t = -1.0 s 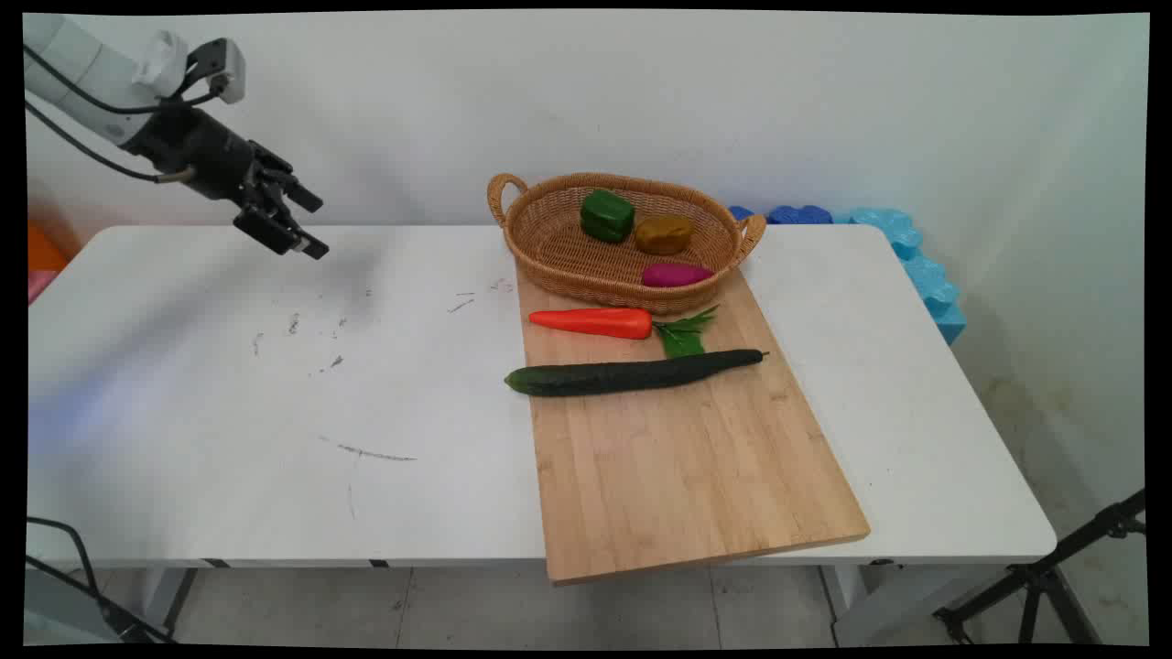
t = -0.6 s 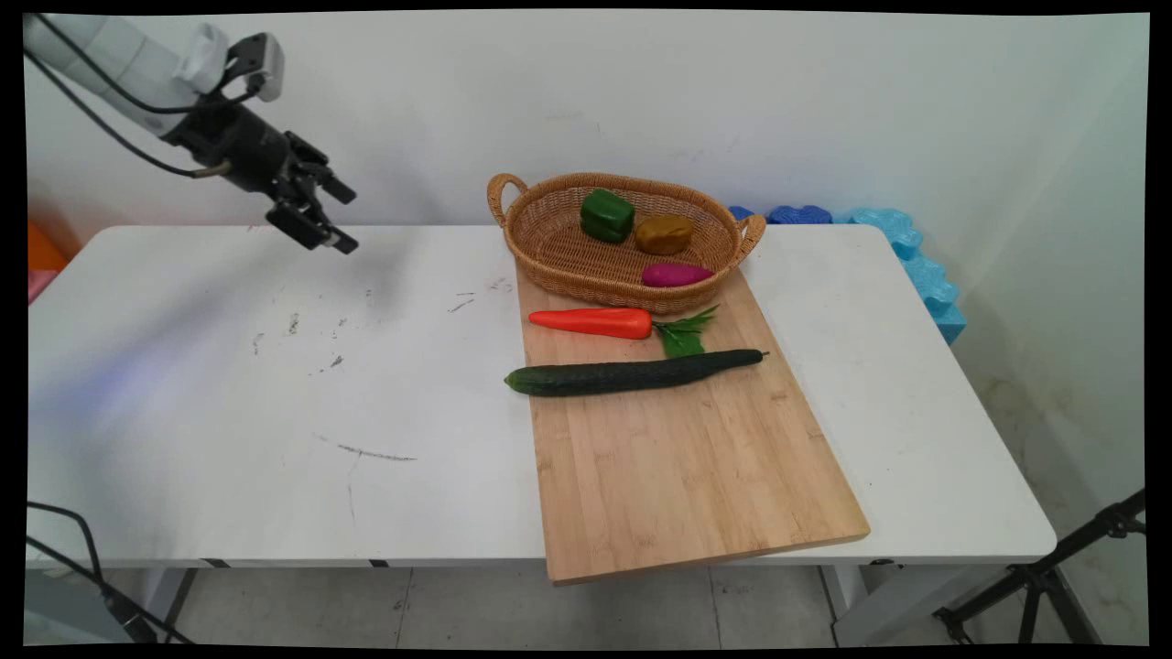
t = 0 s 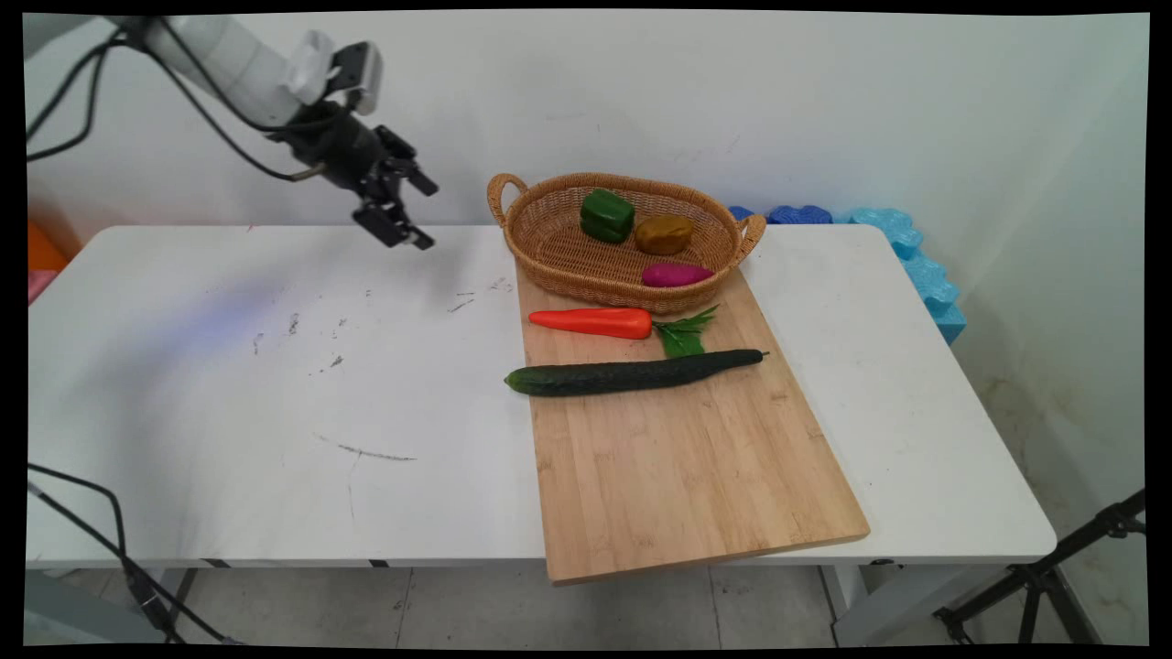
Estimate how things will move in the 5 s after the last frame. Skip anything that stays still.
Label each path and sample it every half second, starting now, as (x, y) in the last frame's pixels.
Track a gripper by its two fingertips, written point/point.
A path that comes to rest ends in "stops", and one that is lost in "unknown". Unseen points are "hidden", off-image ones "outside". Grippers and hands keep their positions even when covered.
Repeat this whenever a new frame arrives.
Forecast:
brown potato: (663, 232) (663, 232) (663, 232) (663, 232) (663, 232) (663, 232) (663, 232) (663, 230) (660, 219) (657, 204) (657, 215)
robot gripper: (430, 245)/(434, 190) (502, 239)/(508, 183) (568, 231)/(568, 179) (612, 234)/(605, 185) (656, 238)/(643, 190) (669, 249)/(656, 202) (678, 253)/(667, 212) (679, 245)/(670, 219) (677, 232)/(670, 208) (673, 217)/(667, 193) (675, 227)/(670, 203)

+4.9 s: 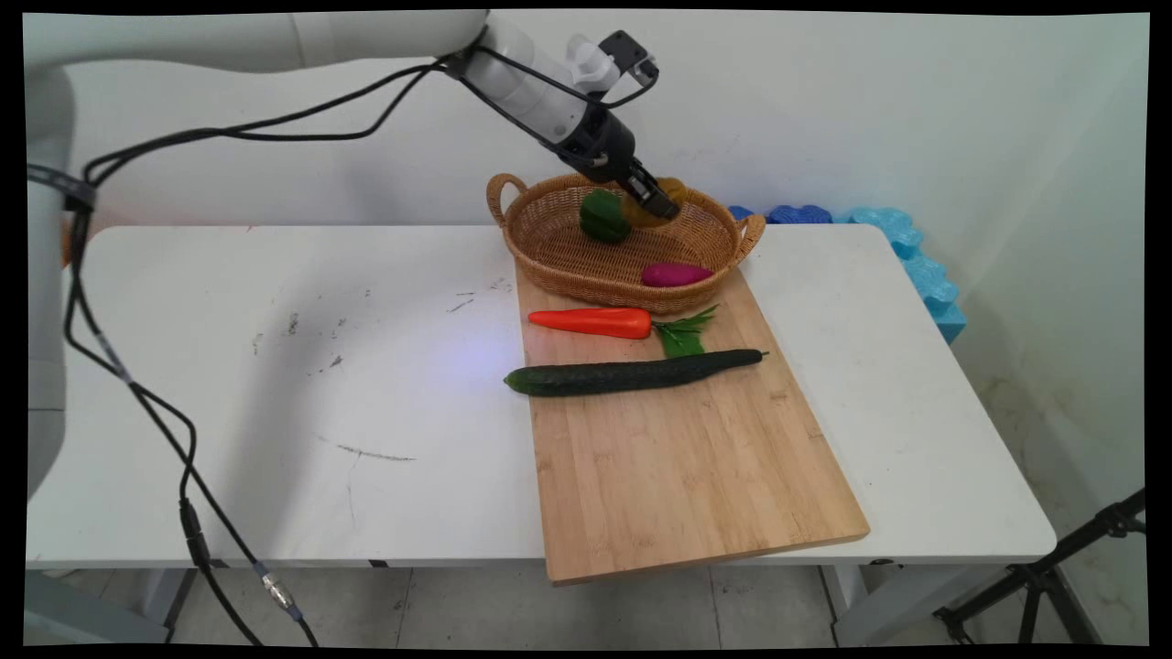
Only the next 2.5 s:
brown potato: (656, 203) (662, 248) (668, 299) (673, 354) (680, 392) (687, 412)
robot gripper: (672, 214)/(667, 190) (685, 263)/(678, 237) (694, 315)/(686, 287) (698, 369)/(691, 341) (702, 409)/(694, 380) (707, 432)/(698, 401)

